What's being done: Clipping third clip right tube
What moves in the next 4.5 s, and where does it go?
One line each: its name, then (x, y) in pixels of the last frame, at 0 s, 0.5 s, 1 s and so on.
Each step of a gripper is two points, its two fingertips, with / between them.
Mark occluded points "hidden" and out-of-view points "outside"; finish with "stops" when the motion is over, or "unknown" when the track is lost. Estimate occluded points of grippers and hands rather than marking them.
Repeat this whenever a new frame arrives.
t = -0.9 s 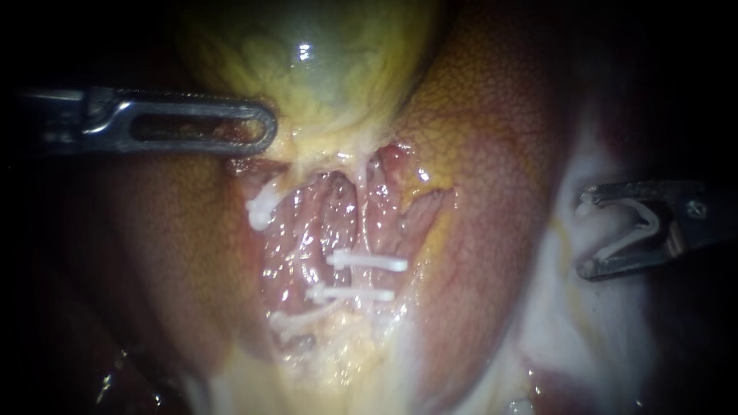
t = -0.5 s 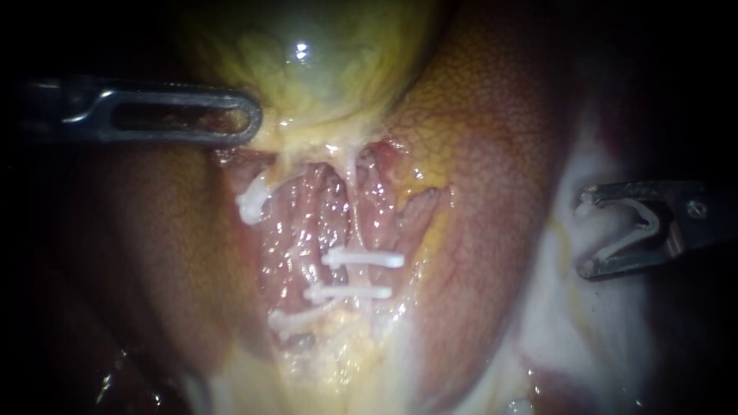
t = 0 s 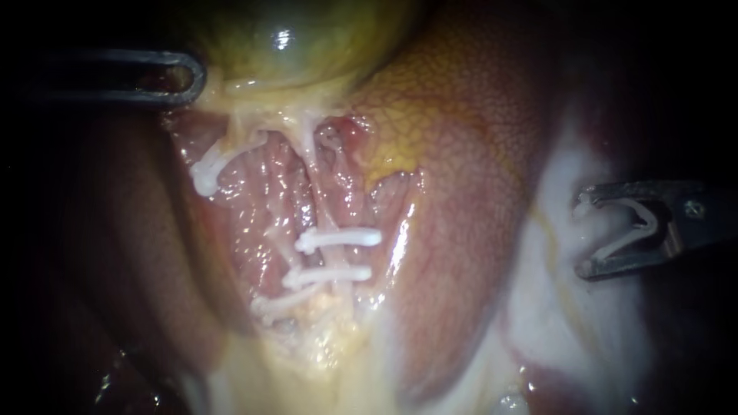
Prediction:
white surgical clip: (618, 225) (602, 222) (525, 219) (464, 205) (409, 166) (374, 161) (347, 176) (334, 173) (320, 171) (309, 168)
left gripper: (204, 76)/(199, 76) (210, 85)/(205, 84) (213, 87)/(207, 86) (213, 88)/(208, 86) (214, 89)/(209, 88) (217, 91)/(211, 90) (217, 91)/(212, 90) stops
right gripper: (577, 194)/(577, 271) (562, 190)/(560, 269) (482, 189)/(480, 269) (415, 180)/(415, 250) (367, 146)/(354, 205) (333, 144)/(325, 194) (306, 165)/(309, 209) (290, 161)/(293, 204) (274, 157)/(276, 199) (262, 154)/(263, 195)

